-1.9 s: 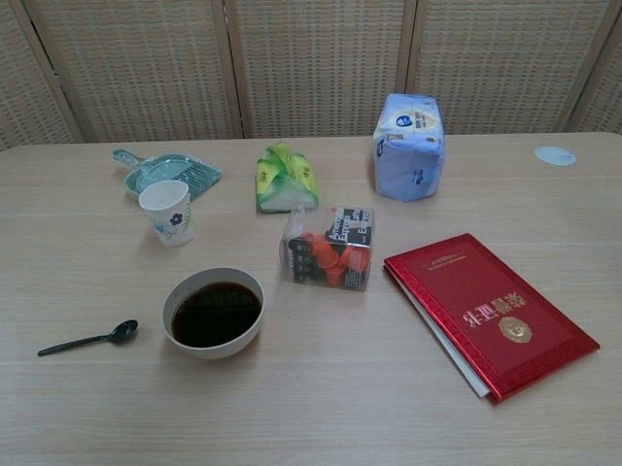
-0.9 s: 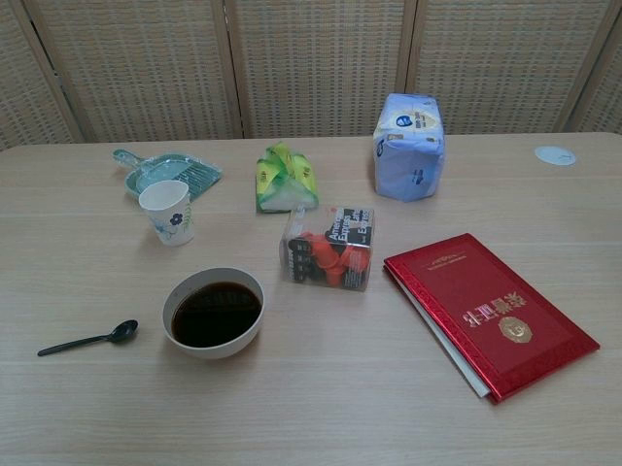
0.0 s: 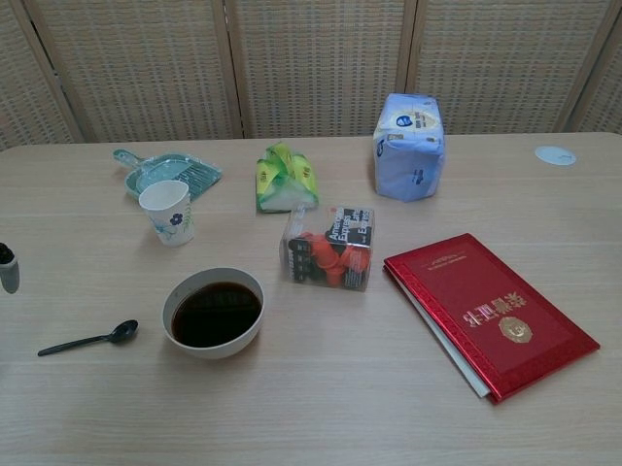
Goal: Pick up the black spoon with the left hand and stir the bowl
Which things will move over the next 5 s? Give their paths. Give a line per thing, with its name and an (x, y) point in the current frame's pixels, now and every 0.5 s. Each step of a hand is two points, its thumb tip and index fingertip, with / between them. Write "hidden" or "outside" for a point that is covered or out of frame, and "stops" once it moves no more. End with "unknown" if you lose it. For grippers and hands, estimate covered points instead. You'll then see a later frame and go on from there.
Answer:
black plastic spoon: (93, 339) (93, 339) (93, 339) (93, 339) (93, 339) (93, 339) (93, 339) (94, 338) (93, 339) (87, 340) (71, 320)
left robot hand: (0, 313)/(12, 291) (31, 326)/(56, 310) (51, 332)/(68, 318) (52, 342)/(68, 326) (49, 348)/(63, 331) (52, 351)/(65, 335) (58, 354)/(68, 340) (61, 351)/(66, 340) (61, 350)/(63, 341) (55, 350)/(56, 342) (39, 324)/(39, 315)

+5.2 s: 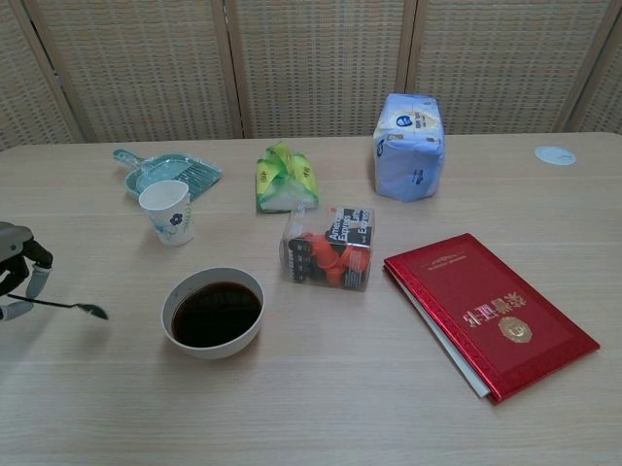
black plastic spoon: (63, 306) (85, 234) (136, 228) (179, 270) (206, 291) (222, 286) (225, 286) (240, 287) (210, 299) (234, 292) (220, 291)
left robot hand: (31, 306)/(30, 297) (55, 223)/(53, 215) (112, 202)/(113, 193) (164, 236)/(168, 228) (197, 260)/(202, 253) (213, 254)/(218, 247) (216, 254)/(221, 246) (230, 257)/(235, 249) (200, 269)/(205, 261) (224, 261)/(228, 253) (208, 261)/(213, 253)

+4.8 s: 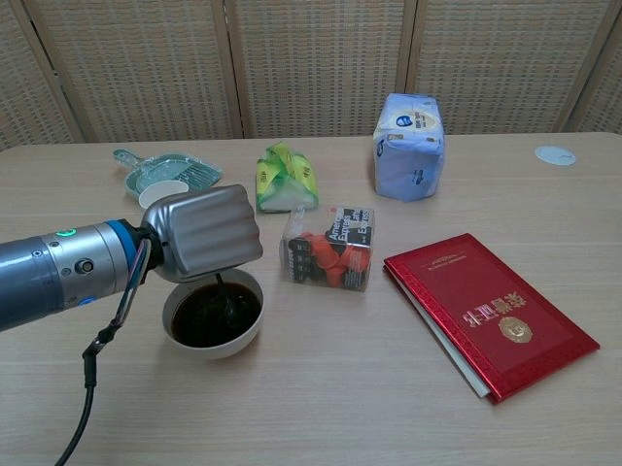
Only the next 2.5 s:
black plastic spoon: (223, 287) (216, 297) (213, 292) stops
left robot hand: (210, 256)/(215, 249) (205, 267)/(210, 259) (199, 261)/(204, 254) (191, 266)/(202, 253) (175, 266)/(204, 244) (125, 237)/(160, 204)

